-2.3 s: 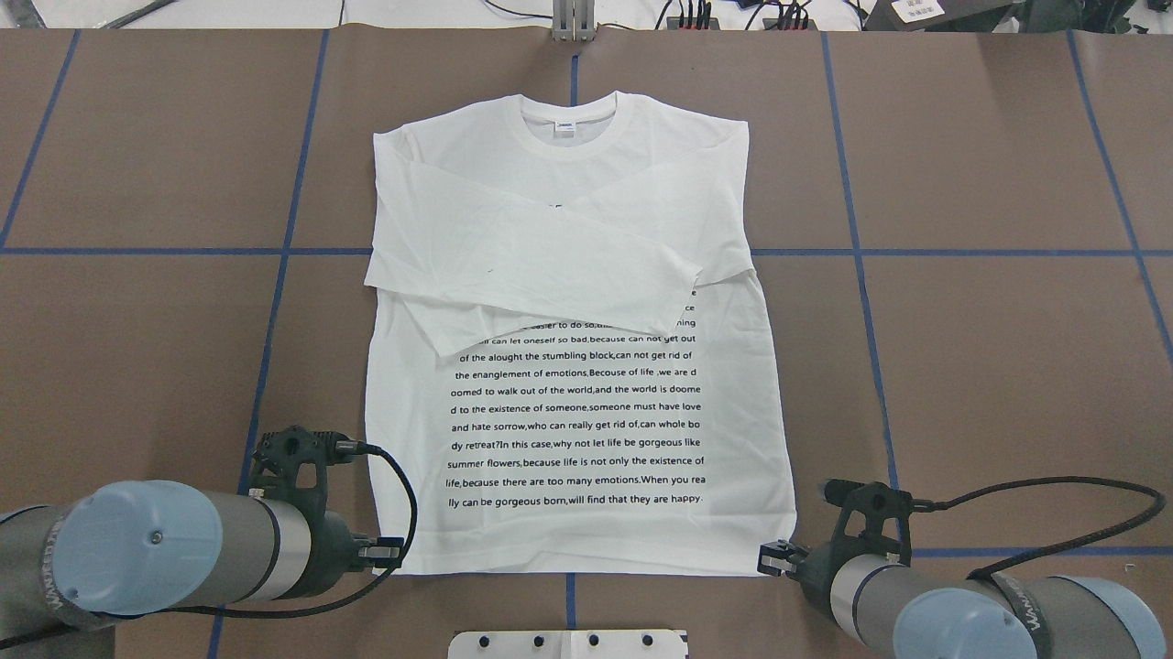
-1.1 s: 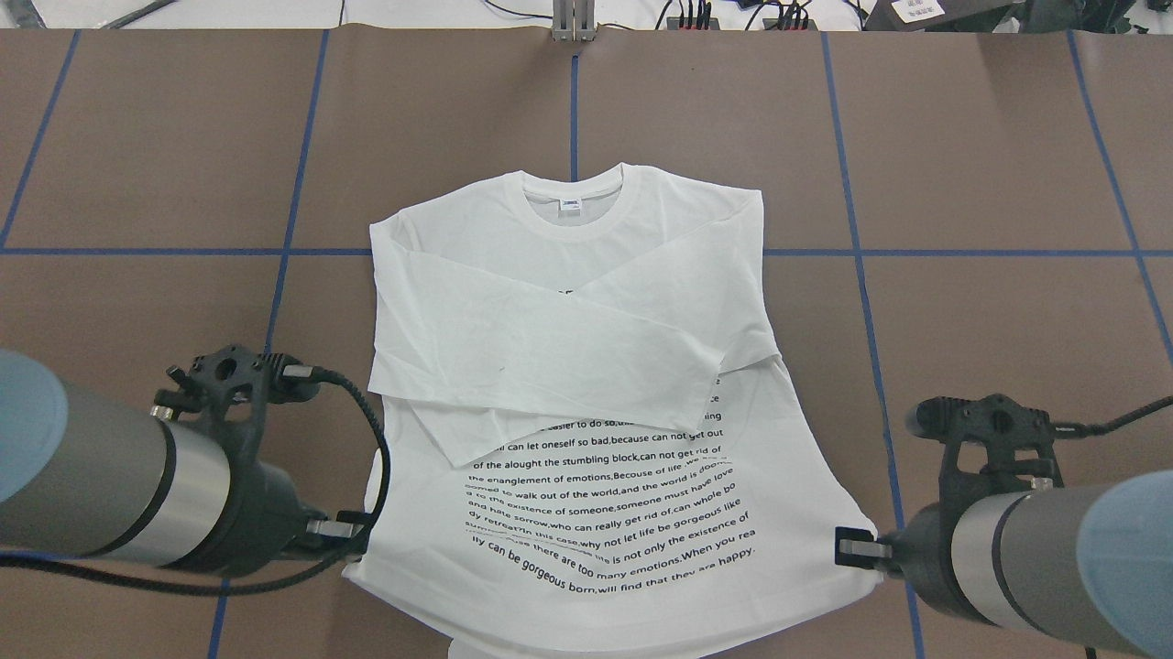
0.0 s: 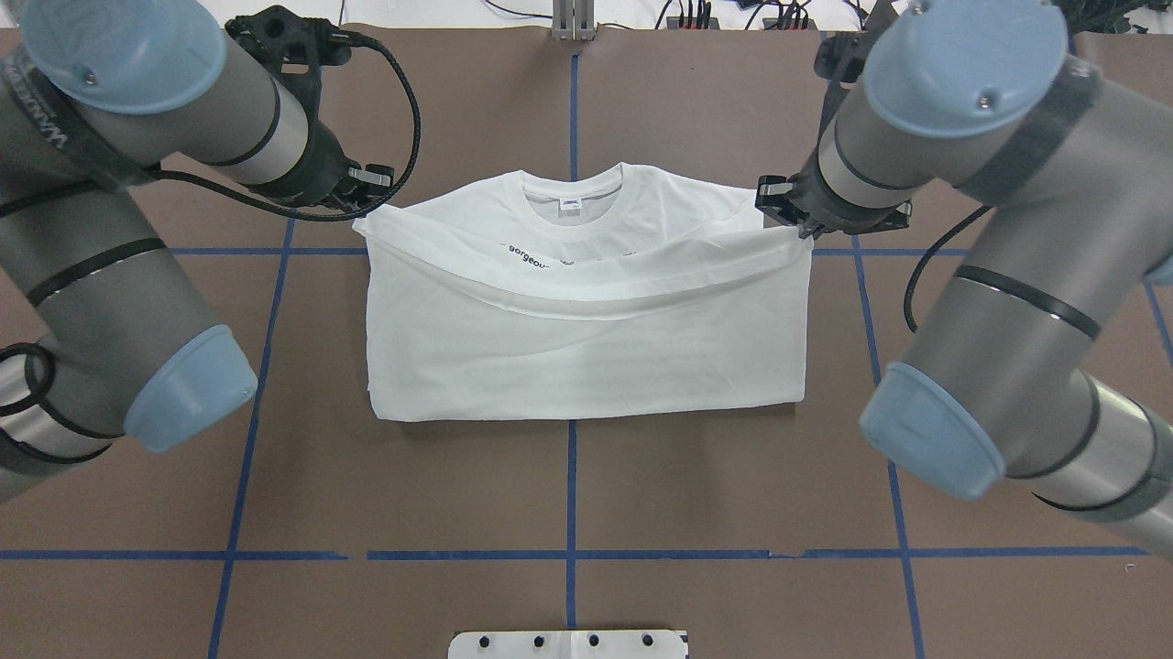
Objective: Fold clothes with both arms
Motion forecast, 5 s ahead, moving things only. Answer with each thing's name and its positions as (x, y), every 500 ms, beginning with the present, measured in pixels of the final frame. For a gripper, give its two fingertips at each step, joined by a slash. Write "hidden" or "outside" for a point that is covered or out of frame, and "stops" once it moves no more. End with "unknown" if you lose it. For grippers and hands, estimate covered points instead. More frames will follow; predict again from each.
white long-sleeved shirt: (585, 302) (579, 295) (574, 289) (574, 289) (574, 289) (574, 289) (574, 289) (574, 289) (568, 288) (540, 284) (500, 275)
robot's left gripper: (368, 200)/(369, 200) (379, 186)/(380, 186) (379, 185)/(379, 185) (380, 187)/(386, 188) (338, 216)/(398, 232) (334, 322)/(396, 336) (355, 372)/(412, 382) (389, 388)/(405, 391) (386, 378)/(388, 378) (322, 312)/(323, 312) (279, 235)/(280, 236)
robot's right gripper: (781, 212)/(783, 212) (763, 200)/(765, 200) (768, 207)/(770, 207) (760, 206)/(782, 208) (759, 182)/(829, 183) stops

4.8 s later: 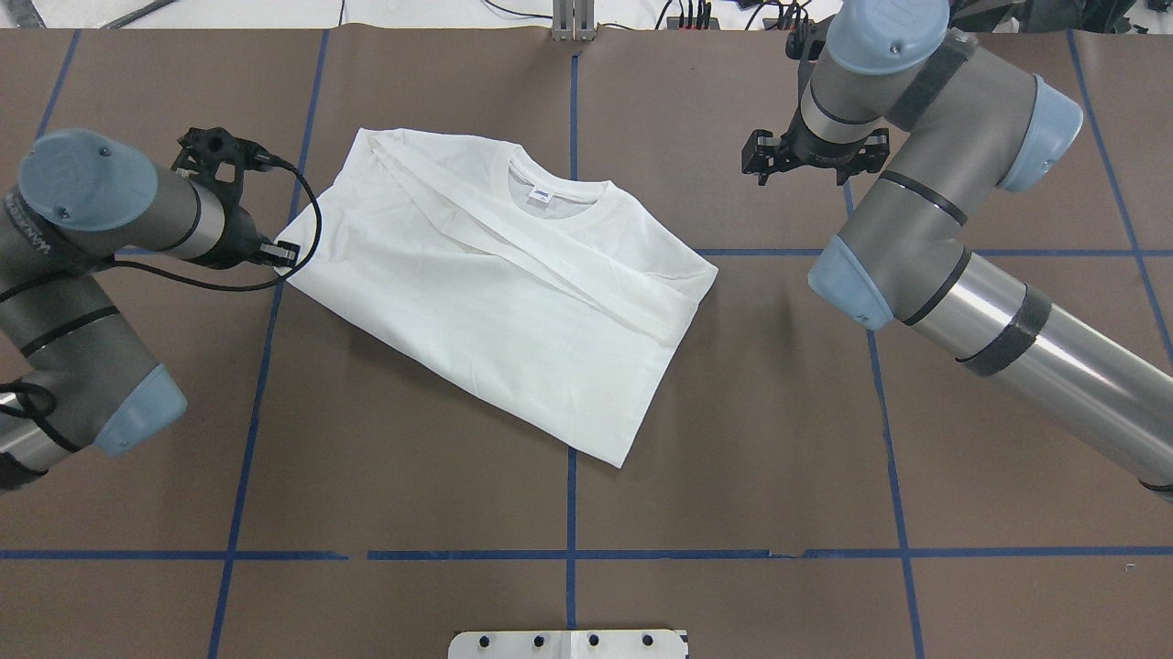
white long-sleeved shirt: (506, 280) (488, 264) (469, 240) (463, 235) (458, 231) stops
robot's left gripper: (285, 263)/(286, 264) (282, 192)/(284, 193) (291, 123)/(292, 124) (265, 84)/(294, 96) (238, 79)/(296, 102) stops
robot's right gripper: (763, 179)/(834, 178) (760, 180)/(832, 179) (756, 178)/(827, 178) (721, 186)/(792, 190) (640, 207)/(706, 226) (609, 244)/(662, 278) (590, 272)/(635, 308) (588, 285)/(628, 319) (592, 288)/(633, 321) (599, 292)/(625, 313) (617, 296)/(619, 298)

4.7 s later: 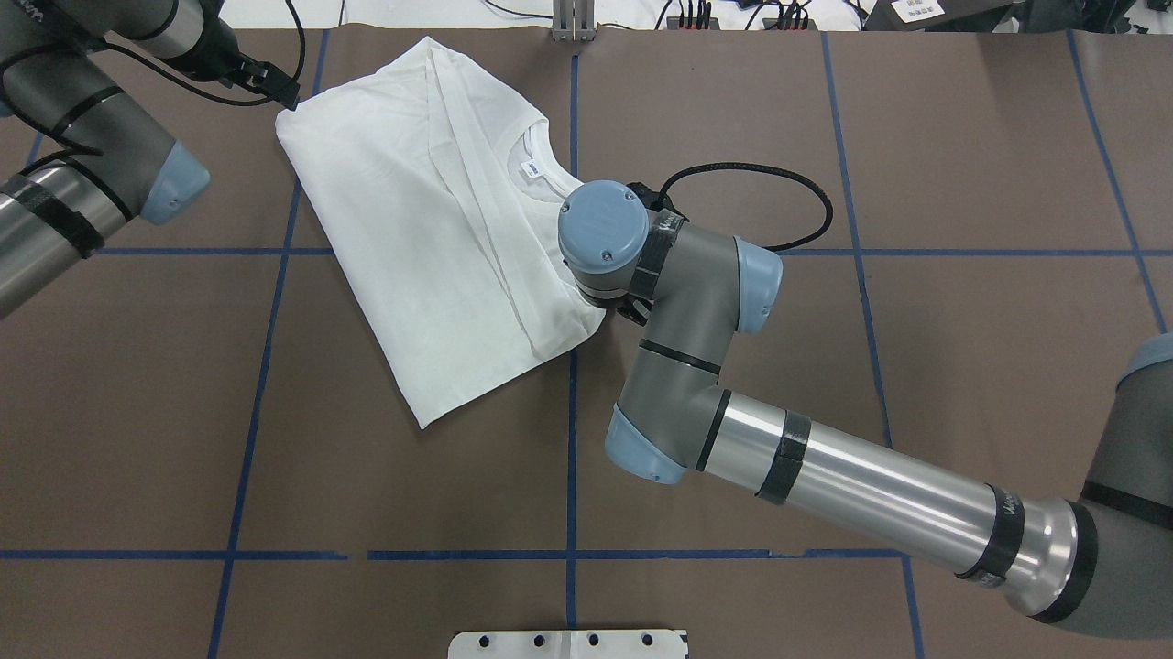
white long-sleeved shirt: (453, 227) (461, 237) (500, 282) (521, 310) (528, 318) stops
robot's left gripper: (237, 82)/(295, 104) (236, 81)/(295, 103) (237, 81)/(296, 103) (237, 82)/(296, 105) (238, 83)/(296, 106) (241, 90)/(298, 112) (241, 98)/(297, 120) (241, 98)/(298, 121) (241, 101)/(297, 123) (212, 97)/(265, 124) (198, 97)/(250, 124)
robot's right gripper: (608, 298)/(614, 302) (631, 302)/(633, 304) (640, 376)/(643, 378) (651, 430)/(655, 432) (635, 405)/(693, 430) (634, 323)/(708, 341) (596, 264)/(664, 280) (580, 236)/(646, 250) (568, 224)/(632, 237) (535, 212)/(598, 218) (502, 239)/(564, 239)

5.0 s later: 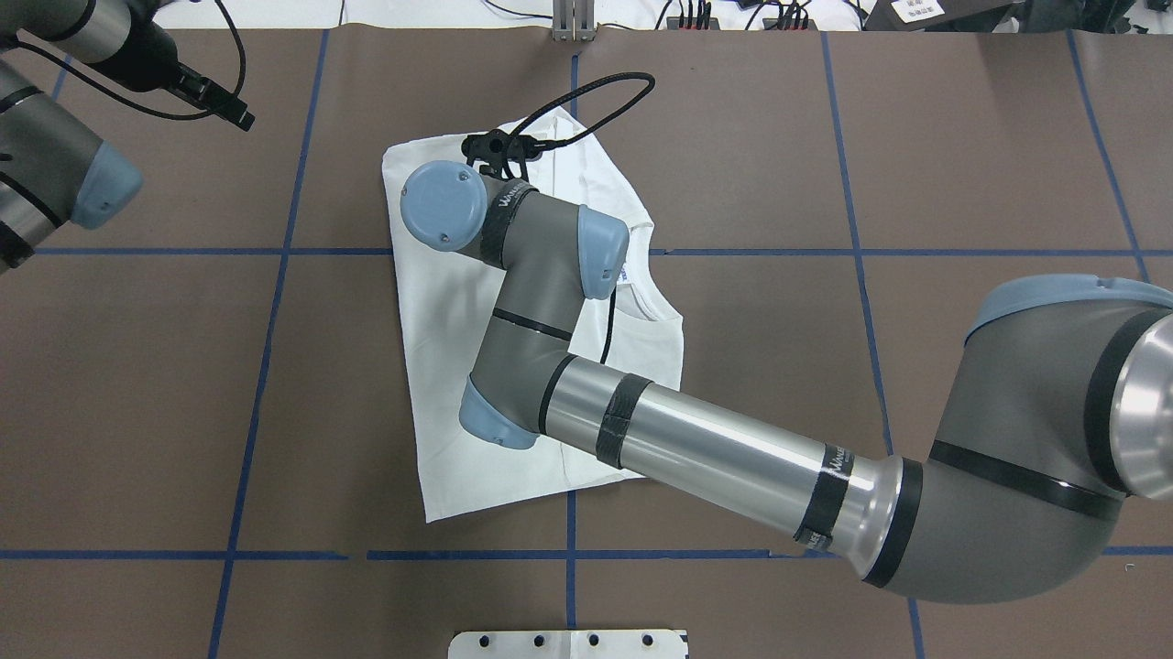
robot's right gripper: (503, 237)/(565, 238) (511, 251)/(571, 241) (520, 243)/(579, 230) (520, 256)/(579, 243) (530, 270)/(588, 255) (550, 269)/(607, 249) (602, 266)/(659, 240) (633, 242)/(690, 214) (672, 233)/(730, 202) (649, 228)/(710, 203) (564, 253)/(630, 246)

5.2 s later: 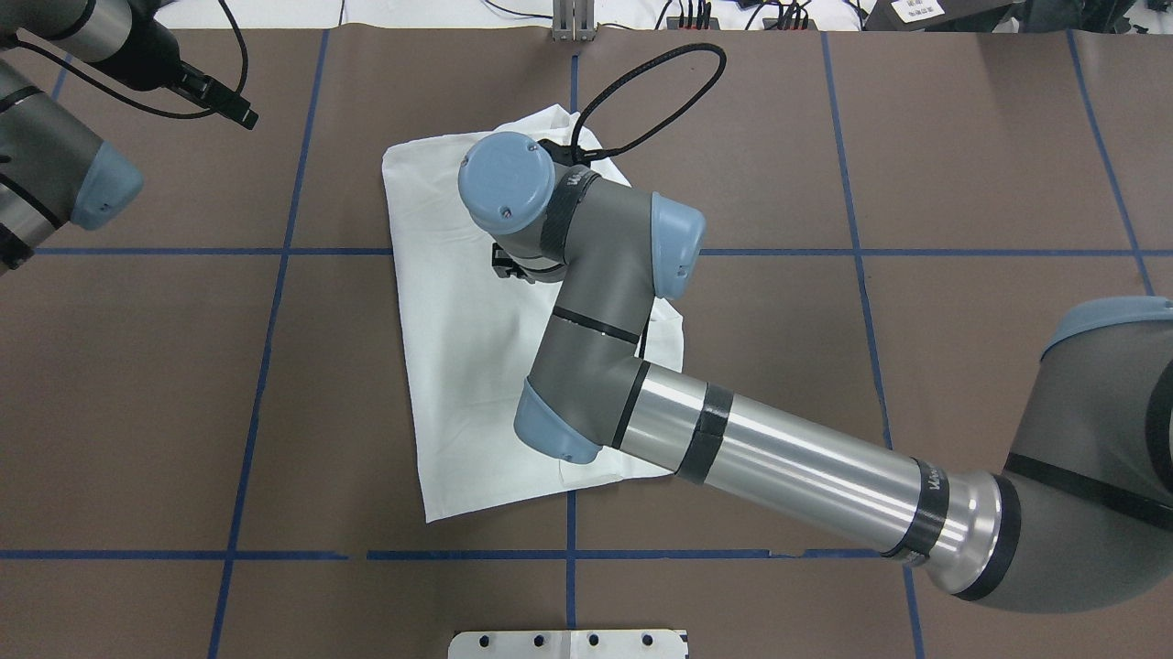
white long-sleeved shirt: (528, 318) (528, 318) (528, 318) (528, 318) (552, 318) stops
robot's right gripper: (536, 277)/(603, 275) (528, 318)/(585, 317) (570, 321)/(575, 321) (619, 306)/(620, 306) (685, 318)/(691, 316) (647, 325)/(706, 312) (609, 361)/(678, 356) (588, 399)/(656, 392) (593, 405)/(660, 395) (582, 403)/(648, 392) (572, 399)/(630, 390)

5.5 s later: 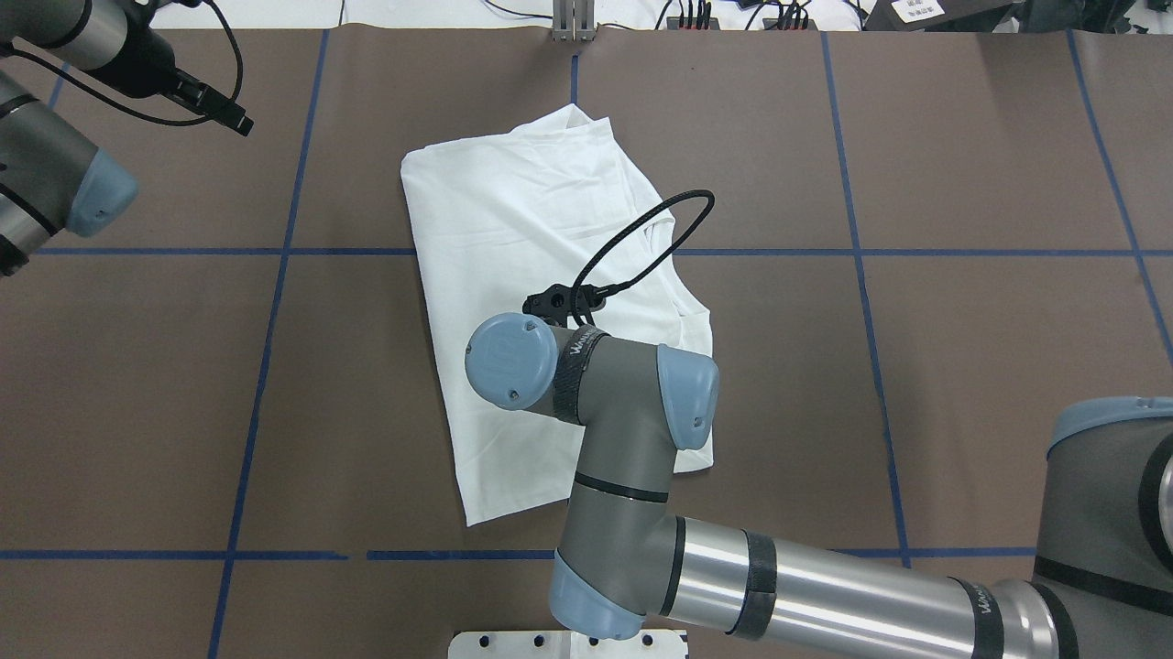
robot's left gripper: (197, 102)/(249, 129) (198, 101)/(250, 128) (198, 101)/(250, 128) (198, 99)/(250, 126) (197, 100)/(250, 125) (204, 134)/(260, 154) (243, 192)/(300, 205) (309, 284)/(369, 285) (376, 399)/(443, 388) (424, 486)/(491, 466) (447, 502)/(505, 480)
robot's right gripper: (593, 399)/(628, 394) (621, 399)/(624, 399) (682, 412)/(685, 412) (698, 418)/(726, 414) (674, 397)/(748, 388) (683, 364)/(760, 358) (713, 343)/(789, 337) (726, 338)/(800, 331) stops

